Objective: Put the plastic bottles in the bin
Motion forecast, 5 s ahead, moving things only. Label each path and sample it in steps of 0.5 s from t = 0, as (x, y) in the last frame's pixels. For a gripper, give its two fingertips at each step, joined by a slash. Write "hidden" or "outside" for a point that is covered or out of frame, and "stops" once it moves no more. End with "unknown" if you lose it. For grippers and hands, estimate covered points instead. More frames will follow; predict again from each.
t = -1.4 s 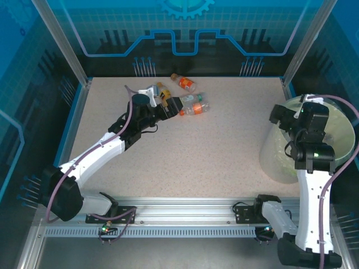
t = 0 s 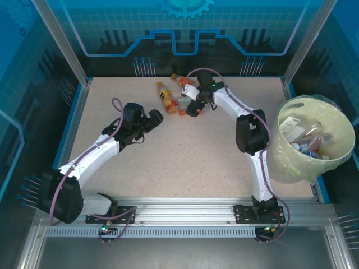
clear bottle with orange cap: (194, 109) (197, 114) (200, 118) (205, 118) (213, 115) (225, 108) hidden hidden hidden hidden hidden
robot's left gripper: (144, 129)/(159, 117) (142, 129)/(157, 118) (144, 131)/(159, 120) (154, 129)/(167, 119) (170, 124)/(184, 118) (176, 118)/(190, 115) (177, 117)/(191, 114) (177, 116)/(191, 112) (177, 114)/(191, 110) (175, 114)/(190, 109) (170, 114)/(185, 108)
robot's right gripper: (189, 112)/(196, 97) (190, 124)/(194, 110) (193, 126)/(196, 117) (198, 121)/(203, 113) (204, 116)/(211, 109) (217, 107)/(226, 101) (265, 94)/(277, 93) (312, 108)/(326, 112) (330, 126)/(349, 134) (322, 124)/(347, 135) (299, 110)/(327, 119)

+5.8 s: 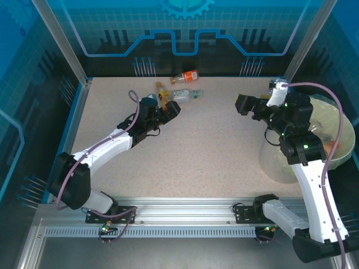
bottle with yellow cap and yellow-orange label: (166, 99) (166, 99) (166, 99) (167, 99) (166, 101) (164, 110) (176, 115) (195, 113) (206, 116) (208, 116) (234, 111)
robot's left gripper: (162, 118)/(177, 108) (154, 113)/(169, 101) (157, 107)/(171, 98) (162, 111)/(175, 106) (163, 112)/(172, 109) (160, 123)/(169, 119) (174, 131)/(184, 130) (195, 132)/(203, 135) (203, 131)/(209, 135) (203, 131)/(209, 136) (200, 123)/(211, 132)
robot's right gripper: (240, 96)/(261, 97) (219, 101)/(238, 99) (222, 101)/(242, 99) (223, 102)/(244, 100) (222, 102)/(243, 101) (218, 106)/(238, 103) (218, 104)/(237, 103) (210, 102)/(227, 103) (203, 101)/(217, 104) (203, 102)/(212, 104) (225, 94)/(236, 95)

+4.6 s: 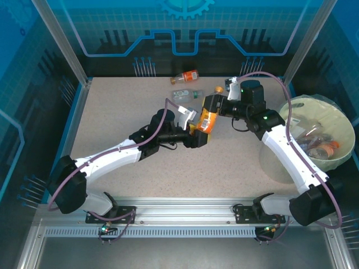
bottle with yellow cap and yellow-orange label: (208, 117) (241, 110) (277, 113) (309, 124) (313, 140) (313, 140) stops
robot's left gripper: (202, 131)/(210, 136) (197, 120)/(209, 129) (188, 113)/(203, 121) (185, 112)/(201, 119) (184, 112)/(201, 118) (183, 112)/(200, 118) (177, 110)/(195, 114) (163, 114)/(181, 111) (156, 113)/(173, 107) (165, 101)/(181, 95) (172, 88)/(187, 87)
robot's right gripper: (204, 101)/(212, 103) (235, 93)/(246, 94) (289, 86)/(305, 90) (314, 103)/(330, 108) (316, 120)/(334, 126) (309, 118)/(335, 128) (293, 104)/(321, 112) (260, 90)/(287, 93) (220, 92)/(242, 90) (205, 93)/(225, 92) (207, 91)/(227, 91)

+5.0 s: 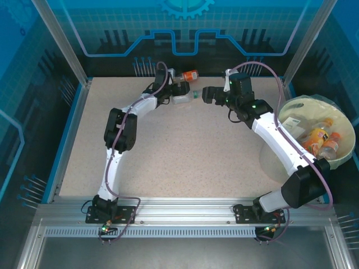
clear bottle with green cap: (187, 96) (188, 96) (185, 101) (181, 106) (178, 112) (184, 121) (189, 131) (192, 129) (194, 127) (224, 110) (262, 102)
robot's left gripper: (171, 89)/(186, 87) (175, 94)/(189, 97) (178, 99)/(190, 105) (176, 105)/(185, 109) (172, 120)/(182, 122) (177, 134)/(186, 137) (183, 139)/(192, 143) (187, 134)/(196, 139) (189, 133)/(198, 138) (187, 126)/(202, 135) (178, 119)/(195, 126)
robot's right gripper: (206, 91)/(227, 92) (213, 90)/(234, 90) (216, 91)/(237, 91) (217, 95)/(238, 94) (216, 104)/(238, 104) (213, 109)/(232, 111) (196, 112)/(210, 116) (189, 121)/(200, 125) (190, 123)/(197, 126) (207, 108)/(217, 108) (258, 96)/(274, 95)

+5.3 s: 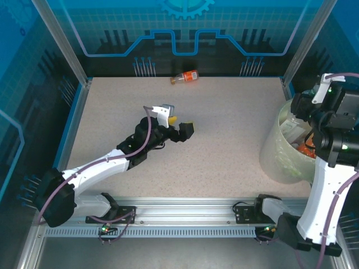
clear bottle with green cap: (297, 112) (295, 122) (292, 130) stops
bottle with gold cap and red-orange label: (186, 77) (186, 77) (186, 77) (186, 77) (186, 77) (186, 77) (186, 77) (186, 77) (186, 77) (188, 78) (201, 79)
robot's left gripper: (176, 118)/(193, 123) (170, 117)/(186, 119) (169, 119)/(185, 121) (165, 121)/(180, 120) (157, 120)/(173, 116) (151, 115)/(166, 108) (157, 98)/(171, 90) (163, 86)/(174, 79) (166, 78)/(177, 72) (173, 82)/(182, 76) (188, 87)/(198, 84)
robot's right gripper: (300, 98)/(317, 101) (290, 110)/(309, 116) (299, 100)/(325, 111) (268, 89)/(293, 94) (214, 84)/(236, 80) (188, 86)/(208, 82) (190, 77)/(208, 78) (191, 73)/(208, 77) (194, 84)/(211, 87) (195, 77)/(213, 81) (211, 77)/(224, 88)

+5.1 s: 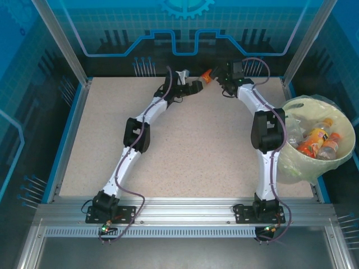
bottle with gold cap and red-orange label: (204, 79) (209, 80) (214, 81) (226, 84) (267, 93) (309, 102) (342, 109) hidden hidden (326, 121) (321, 116)
robot's left gripper: (193, 89)/(202, 86) (192, 91)/(203, 89) (178, 95)/(188, 91) (176, 97)/(186, 93) (170, 103)/(181, 99) (165, 107)/(178, 103) (168, 111)/(182, 107) (168, 111)/(183, 108) (167, 111)/(182, 108) (167, 112)/(182, 108) (153, 109)/(171, 106)
robot's right gripper: (213, 75)/(225, 86) (209, 78)/(223, 87) (211, 93)/(219, 96) (213, 96)/(219, 97) (208, 82)/(216, 82) (276, 98)/(286, 100) (324, 135)/(334, 141) (318, 139)/(331, 148) (320, 133)/(341, 146) (326, 132)/(337, 139) (294, 100)/(312, 106)

